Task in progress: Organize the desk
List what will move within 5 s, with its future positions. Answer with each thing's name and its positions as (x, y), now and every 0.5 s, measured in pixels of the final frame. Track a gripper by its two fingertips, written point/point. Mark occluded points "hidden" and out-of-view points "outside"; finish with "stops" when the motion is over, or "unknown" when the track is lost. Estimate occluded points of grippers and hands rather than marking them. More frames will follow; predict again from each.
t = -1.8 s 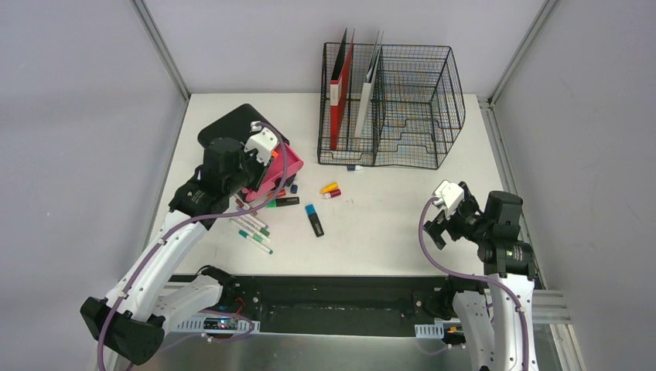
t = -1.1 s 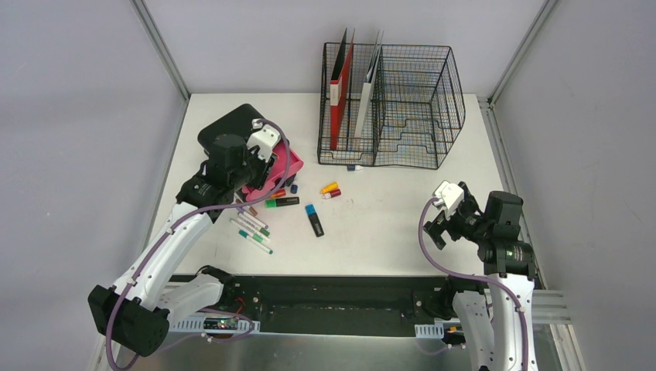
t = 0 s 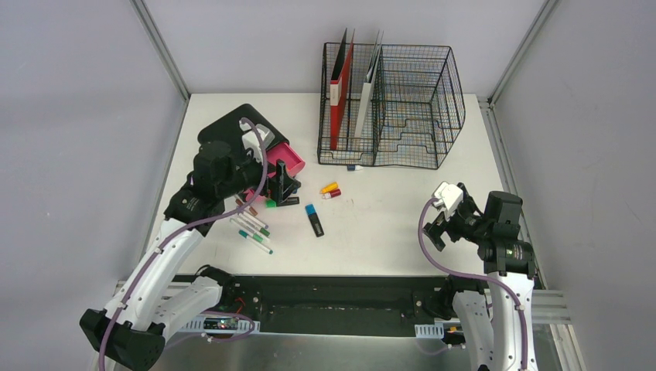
blue-capped black highlighter: (315, 220) (315, 220) hidden hidden hidden (315, 220) (315, 220) (314, 223) (315, 221) (309, 207) (281, 192)
robot's left gripper: (277, 167)/(300, 182) (303, 209)/(321, 215) (306, 218)/(332, 219) (303, 221)/(328, 222) (303, 222)/(326, 222) (303, 219)/(321, 218) (310, 213)/(319, 212) (313, 212)/(320, 211) (316, 214)/(323, 216) (322, 202)/(327, 206) (281, 185)/(287, 189)
robot's right gripper: (421, 228)/(441, 203) (421, 229)/(441, 203) (422, 228)/(441, 203) (422, 228)/(442, 203) (431, 209)/(458, 197) stops

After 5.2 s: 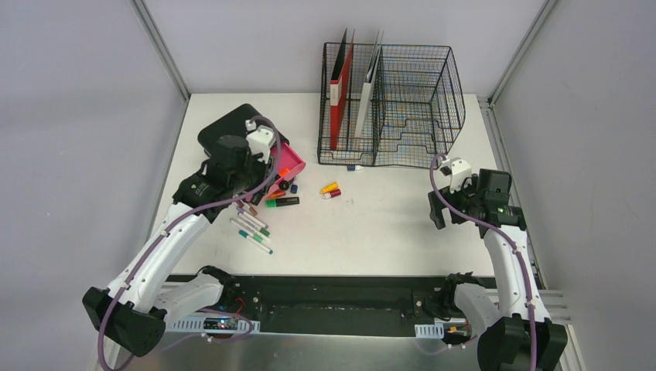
robot's left gripper: (266, 177)/(273, 180) (262, 169)/(268, 171) (265, 171)/(271, 172) (265, 172)/(271, 173) (262, 169)/(281, 174) (263, 166)/(283, 172) (258, 162)/(284, 171) (264, 172)/(288, 182) (272, 195)/(294, 208) (288, 211)/(308, 227) (291, 219)/(309, 239)
robot's right gripper: (431, 215)/(457, 203) (430, 216)/(457, 204) (430, 217)/(455, 205) (429, 217)/(455, 205) (429, 212)/(454, 200) (437, 197)/(465, 182) (427, 211)/(451, 198) stops

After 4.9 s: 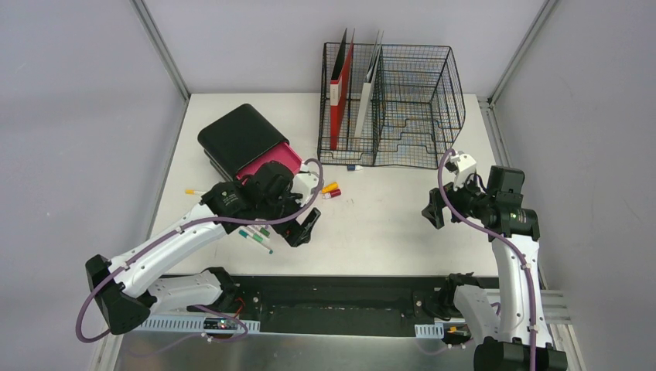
green-capped black highlighter: hidden hidden hidden (283, 202) (282, 202) (283, 207) (289, 216) (294, 218) (297, 219) (300, 212) (305, 203)
robot's left gripper: (291, 219)/(309, 239) (302, 219)/(313, 243) (300, 203)/(306, 223) (294, 192)/(301, 207) (291, 197)/(298, 210) (293, 202)/(296, 208) (309, 214)/(311, 218) (301, 212)/(310, 229) (294, 216)/(300, 227) (295, 220)/(297, 224) (304, 193)/(307, 198)

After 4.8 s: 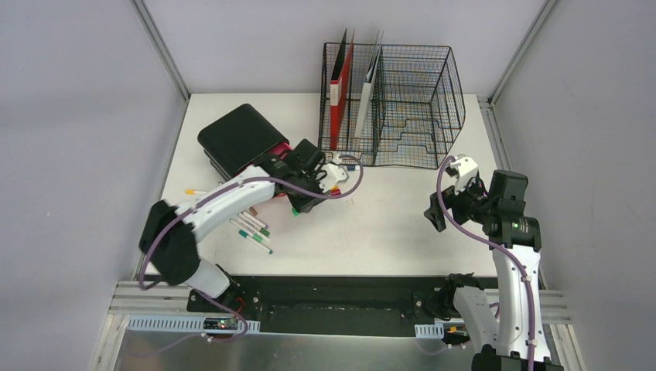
pink drawer with black knob: (266, 165) (266, 165) (266, 165) (266, 165) (266, 165) (266, 165) (266, 165) (266, 165) (265, 164) (260, 159) (256, 156)
robot's left gripper: (306, 205)/(308, 210) (285, 168)/(289, 173) (268, 152)/(272, 156) (264, 152)/(268, 156) (254, 146)/(274, 164) (273, 156)/(297, 178) (303, 182)/(314, 198) (300, 197)/(300, 197) (296, 197)/(296, 197) (262, 174)/(279, 184) (259, 171)/(278, 181)

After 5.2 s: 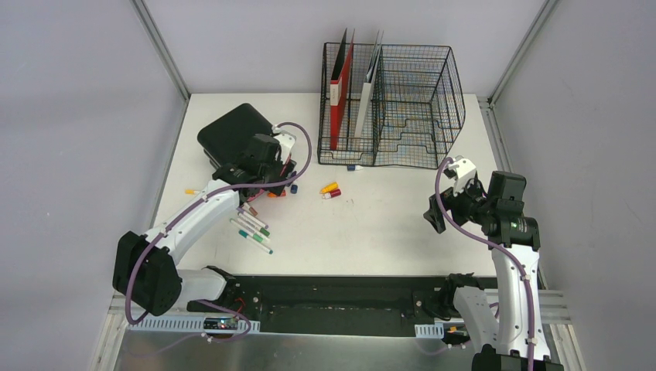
robot's left gripper: (260, 172)/(279, 182) (257, 167)/(286, 172) (258, 184)/(281, 178) (261, 183)/(276, 178) (263, 174)/(276, 169) (264, 173)/(270, 171) (275, 188)/(281, 185) (269, 193)/(291, 186) (291, 198)/(316, 205) (309, 206)/(329, 221) (325, 201)/(342, 218)

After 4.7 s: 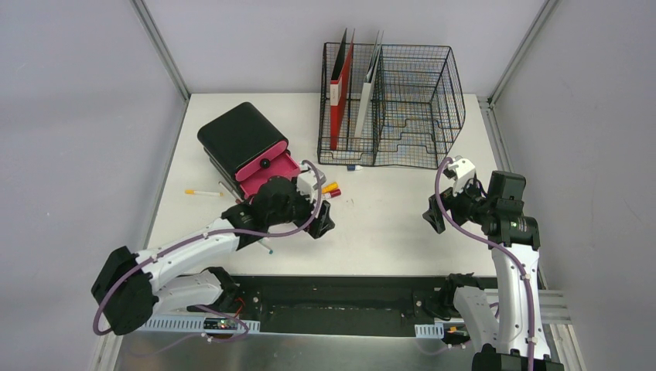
robot's left gripper: (315, 207)/(334, 223) (332, 196)/(346, 210) (330, 182)/(339, 190) (327, 181)/(336, 188) (326, 178)/(336, 185) (326, 181)/(334, 188) (329, 184)/(329, 184) (322, 177)/(323, 178) (291, 163)/(291, 163) (275, 163)/(277, 165) (272, 162)/(281, 166)

